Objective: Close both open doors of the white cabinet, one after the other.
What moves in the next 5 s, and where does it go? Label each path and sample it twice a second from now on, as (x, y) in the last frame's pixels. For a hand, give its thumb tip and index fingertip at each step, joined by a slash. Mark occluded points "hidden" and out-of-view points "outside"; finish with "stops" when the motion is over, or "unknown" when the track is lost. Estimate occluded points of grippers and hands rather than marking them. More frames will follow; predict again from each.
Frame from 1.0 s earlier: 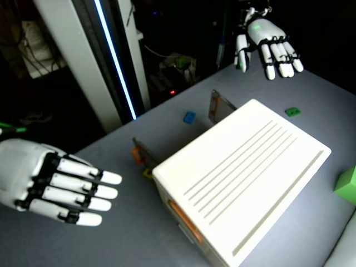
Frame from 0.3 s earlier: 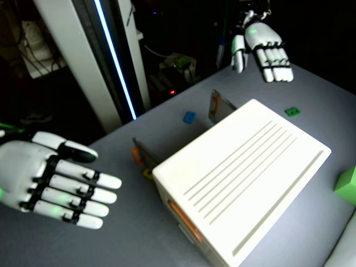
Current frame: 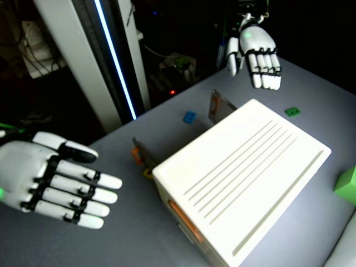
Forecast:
translucent door with orange handle: (222, 111) (222, 111) (217, 117) (215, 120) (215, 121) hidden hidden hidden hidden hidden hidden
translucent door with orange handle: (146, 158) (146, 158) (146, 158) (146, 158) (146, 158) (146, 158) (146, 158) (146, 158) (149, 156) (152, 154) (162, 152)
left robot hand: (97, 156)/(121, 184) (97, 157)/(121, 185) (98, 157)/(122, 186) (98, 158)/(122, 186) (98, 158)/(122, 186) (98, 158)/(122, 186) (99, 156)/(125, 182) (106, 143)/(135, 167) (113, 135)/(144, 158) (119, 130)/(151, 152) (127, 120)/(161, 139)
right robot hand: (233, 76)/(258, 87) (217, 81)/(234, 100) (207, 86)/(217, 104) (204, 87)/(213, 107) (201, 90)/(208, 109) (198, 93)/(204, 115) (195, 94)/(201, 115) (199, 90)/(206, 111) (211, 84)/(225, 103) (225, 80)/(248, 94) (231, 75)/(259, 86)

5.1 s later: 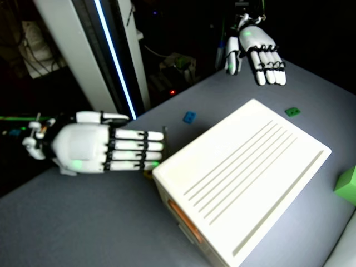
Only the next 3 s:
translucent door with orange handle: (164, 151) (176, 151) hidden hidden hidden hidden hidden
left robot hand: (128, 118)/(163, 136) (141, 110)/(177, 123) (147, 113)/(184, 126) (146, 112)/(183, 126) (136, 108)/(175, 125) (126, 106)/(164, 122) (120, 106)/(155, 118)
right robot hand: (232, 75)/(261, 85) (232, 74)/(262, 85) (233, 74)/(262, 85) (233, 73)/(263, 84) (235, 71)/(267, 80) (238, 71)/(278, 67) (241, 71)/(290, 53)

